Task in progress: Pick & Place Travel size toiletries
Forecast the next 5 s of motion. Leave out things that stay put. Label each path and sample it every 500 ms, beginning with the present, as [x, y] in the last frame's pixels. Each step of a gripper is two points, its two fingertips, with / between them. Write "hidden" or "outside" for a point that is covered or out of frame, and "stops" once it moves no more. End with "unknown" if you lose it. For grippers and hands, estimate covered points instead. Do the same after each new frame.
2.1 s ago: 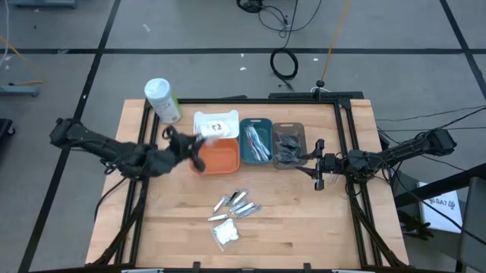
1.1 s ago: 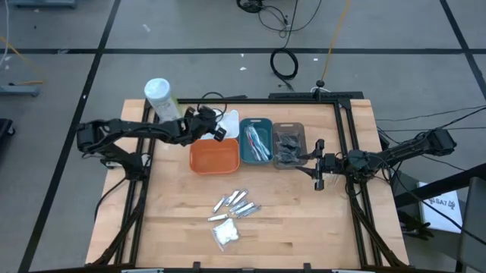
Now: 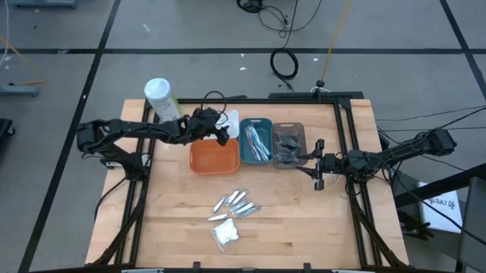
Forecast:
robot's left gripper: [219, 116]/[229, 125] [231, 128]/[236, 140] [228, 195]/[226, 213] [225, 219]/[224, 235] [232, 223]/[231, 239] [232, 219]/[232, 235] [231, 225]/[231, 233] [228, 226]/[229, 231] [228, 221]/[230, 235] [229, 224]/[230, 233] [231, 226]/[231, 226]

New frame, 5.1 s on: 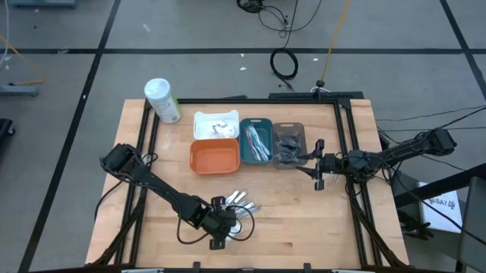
bag of white cotton pads: [230, 229] [234, 206] [219, 145] [214, 120] [210, 123] [207, 126] [207, 127] hidden [207, 127] stops
robot's left gripper: [231, 226]/[231, 226] [232, 202]/[232, 202] [215, 135]/[215, 135] [217, 119]/[217, 119] [214, 121]/[214, 122] [205, 119]/[212, 127] [216, 124]/[225, 134] [227, 177]/[231, 193] [219, 196]/[226, 210] [214, 198]/[223, 209] [211, 198]/[219, 208]

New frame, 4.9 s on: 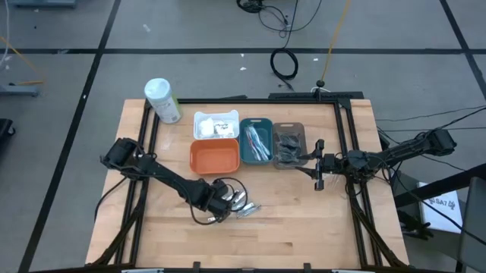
robot's left gripper: [211, 197]/[219, 208] [214, 200]/[218, 206] [215, 200]/[217, 203] [219, 200]/[220, 202] [223, 178]/[224, 180] [216, 151]/[216, 152] [216, 152]/[217, 154] [215, 152]/[220, 158] [221, 175]/[226, 186] [218, 207]/[221, 219] [226, 211]/[229, 223]

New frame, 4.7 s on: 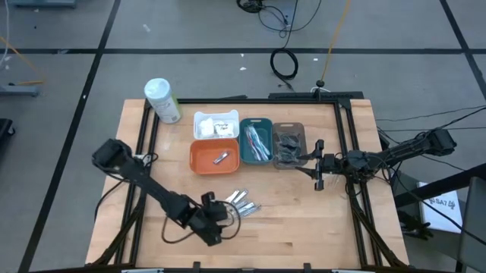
robot's left gripper: [226, 213]/[228, 226] [221, 214]/[224, 226] [221, 212]/[224, 223] [222, 216]/[223, 221] [225, 212]/[225, 215] [225, 182]/[225, 186] [221, 158]/[222, 160] [221, 147]/[222, 150] [219, 148]/[221, 151] [219, 152]/[223, 159] [231, 179]/[232, 186]

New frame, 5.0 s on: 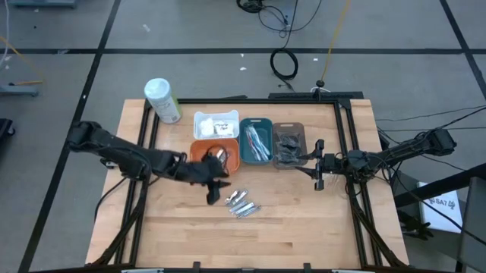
robot's left gripper: [231, 177]/[232, 183] [231, 195]/[233, 201] [232, 188]/[237, 196] [230, 190]/[236, 199] [227, 187]/[232, 196] [226, 189]/[230, 197] [228, 195]/[228, 195] [234, 196]/[234, 196] [234, 193]/[234, 193] [221, 177]/[221, 177] [215, 165]/[215, 165]

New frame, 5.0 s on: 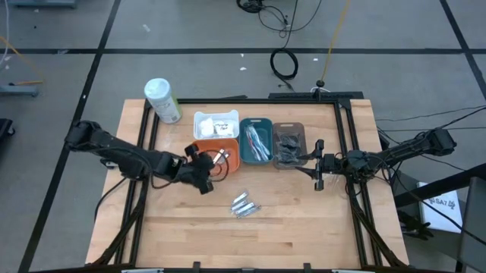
robot's left gripper: [215, 165]/[215, 165] [210, 157]/[210, 157] [209, 157]/[210, 157] [210, 156]/[211, 157] [218, 161]/[219, 166] [227, 182]/[227, 188] [243, 200]/[244, 207] [243, 194]/[245, 199] [240, 193]/[242, 198] stops

